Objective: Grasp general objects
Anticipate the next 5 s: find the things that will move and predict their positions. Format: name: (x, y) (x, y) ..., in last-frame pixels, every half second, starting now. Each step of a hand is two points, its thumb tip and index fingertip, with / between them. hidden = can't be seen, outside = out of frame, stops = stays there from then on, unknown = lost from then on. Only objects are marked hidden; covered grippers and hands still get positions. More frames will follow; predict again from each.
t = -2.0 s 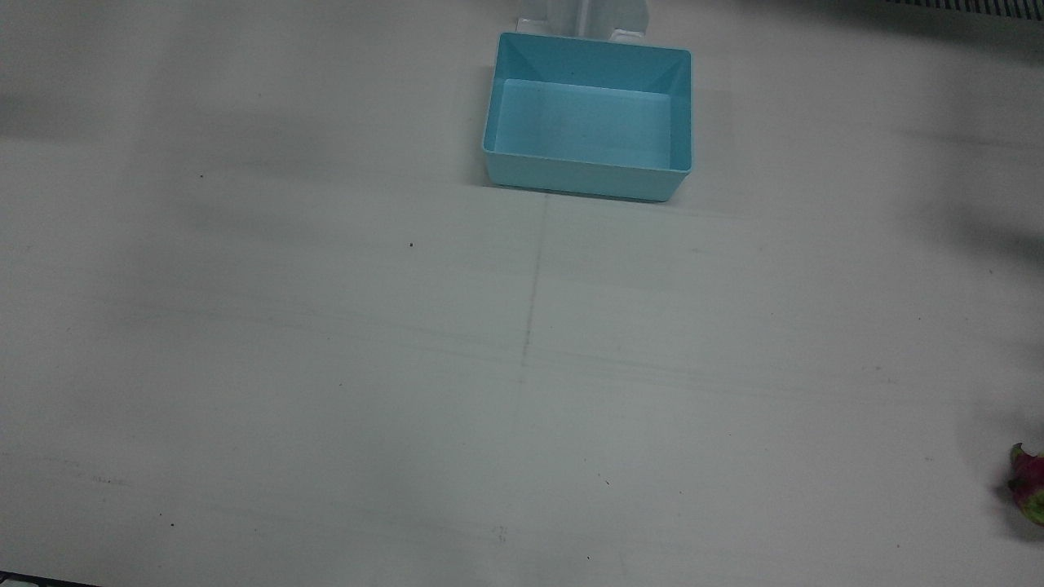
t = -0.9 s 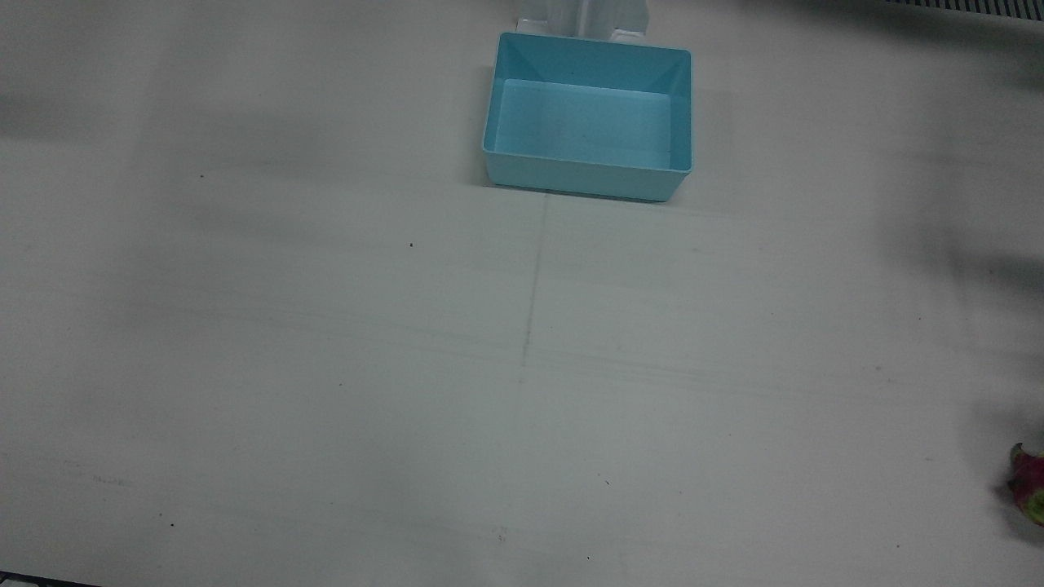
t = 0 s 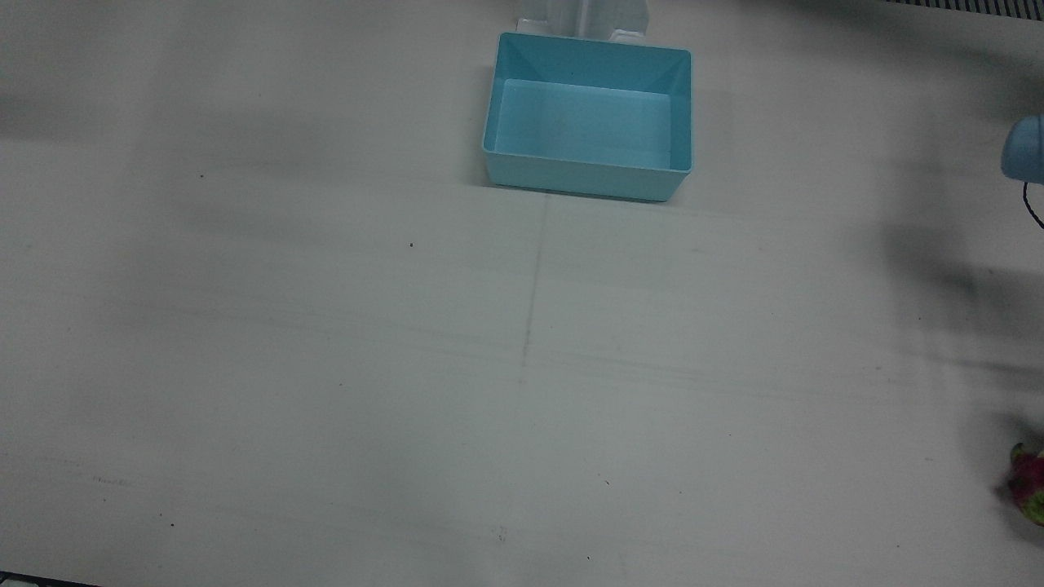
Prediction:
white five-fingered robot hand: outside outside (1033, 393)/(1042, 522) (1024, 401)/(1042, 531) (1017, 408)/(1042, 540) (1019, 409)/(1042, 539) (1021, 409)/(1042, 538) (1022, 411)/(1042, 532) (1023, 413)/(1042, 527) (1022, 413)/(1042, 524) (1023, 402)/(1042, 514)

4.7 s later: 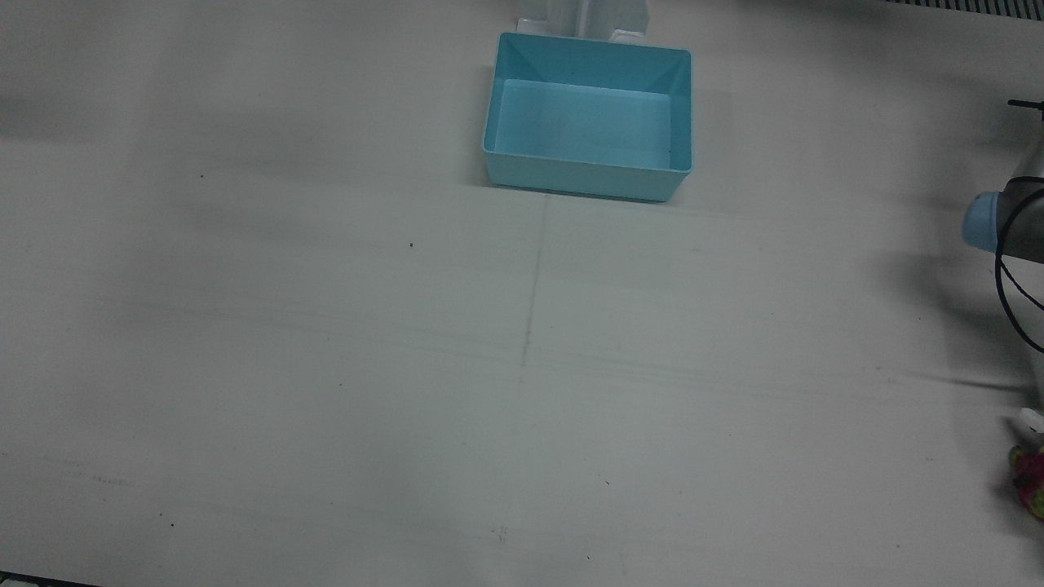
red and green dragon fruit: (1039, 481) (1041, 463) (1027, 436) (1000, 403) (902, 326) (775, 230) (705, 159) (674, 105) (654, 78) (637, 62) (621, 46)
white five-fingered robot hand: (1021, 413)/(1042, 523) (1025, 394)/(1042, 507) (1004, 363)/(1025, 477) (967, 325)/(992, 437) (889, 258)/(887, 346) (794, 180)/(752, 234) (736, 121)/(677, 154) (704, 75)/(644, 97) (681, 48)/(621, 67) (661, 28)/(602, 48) (641, 9)/(583, 29)

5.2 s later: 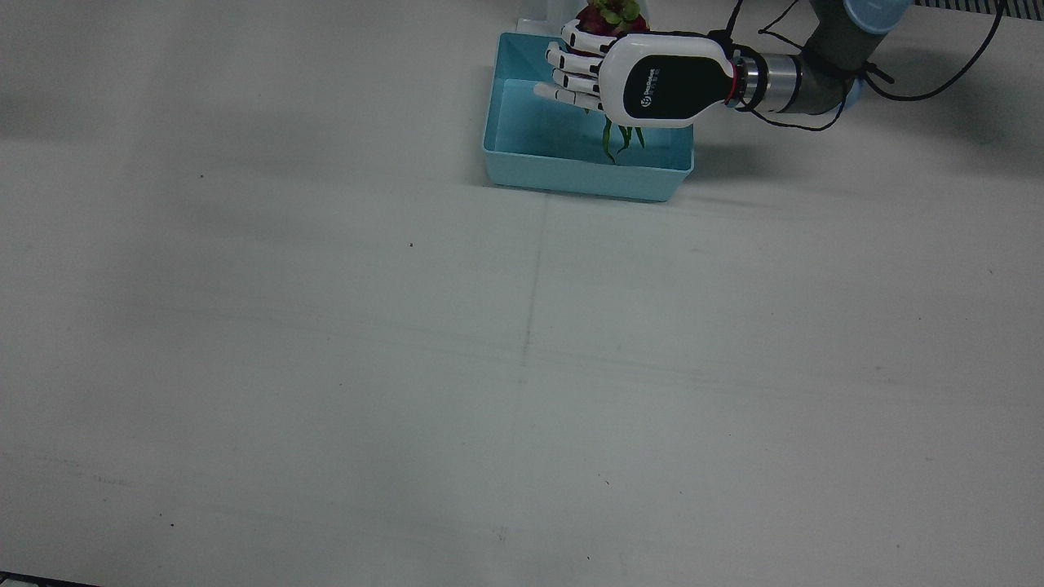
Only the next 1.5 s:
red and green dragon fruit: (615, 41) (608, 38) (581, 61) (548, 95)
white five-fingered robot hand: (635, 2)/(576, 23) (632, 0)/(572, 24) (637, 1)/(553, 32) (644, 3)/(528, 42)

